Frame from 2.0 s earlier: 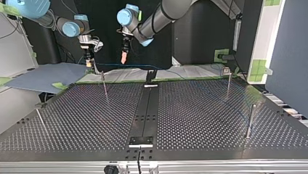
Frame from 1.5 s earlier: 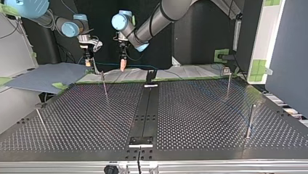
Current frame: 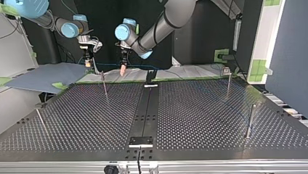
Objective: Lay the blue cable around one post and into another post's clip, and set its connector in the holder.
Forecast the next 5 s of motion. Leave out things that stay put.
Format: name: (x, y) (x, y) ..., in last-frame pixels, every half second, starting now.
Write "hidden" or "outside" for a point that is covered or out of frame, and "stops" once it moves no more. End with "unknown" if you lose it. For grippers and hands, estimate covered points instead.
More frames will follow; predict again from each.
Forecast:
blue cable: (197, 86) (197, 86) (195, 88) (193, 89) (191, 90) (191, 91) (189, 92) (188, 95) (187, 97) (186, 98) (185, 99)
robot's left gripper: (123, 68) (125, 71) (123, 70) (123, 70) (124, 72) (126, 74) (129, 75) (127, 79) (128, 83) stops
robot's right gripper: (90, 63) (88, 64) (85, 67) (82, 70) (79, 73) (80, 73) (76, 73) (74, 75) (72, 78) (67, 85) (67, 85)

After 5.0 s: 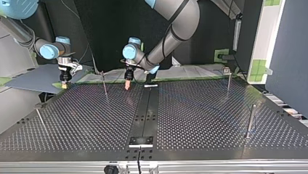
robot's left gripper: (128, 84) (127, 78) (121, 73) (120, 72) (121, 72) (124, 75) (125, 75) (122, 73) (120, 72) stops

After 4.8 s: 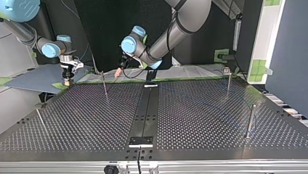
robot's left gripper: (120, 70) (120, 70) (120, 69) (121, 68) (129, 68) (135, 71) (145, 66) (161, 65) (174, 69) (188, 72) (210, 81)

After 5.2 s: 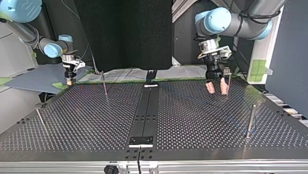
robot's left gripper: (216, 87) (233, 94) (252, 99) (268, 105) (248, 108) (251, 109) (250, 105) (241, 102) (245, 100) (245, 103) (245, 104)

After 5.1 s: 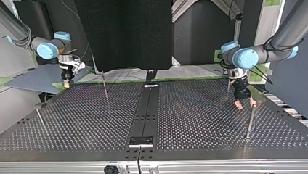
blue cable: (183, 94) (179, 99) (175, 99) (173, 99) (171, 98) (168, 98) stops
robot's right gripper: (69, 83) (63, 88) (57, 93) (46, 94) (44, 96) (40, 94) (38, 98) (39, 101) stops

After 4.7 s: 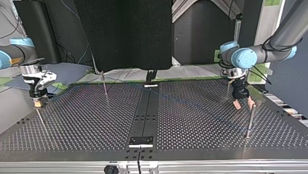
robot's left gripper: (243, 103) (243, 103) (243, 103) (243, 104) (243, 104) (243, 103) (243, 103) (243, 103) (244, 96) (251, 78) (248, 76)

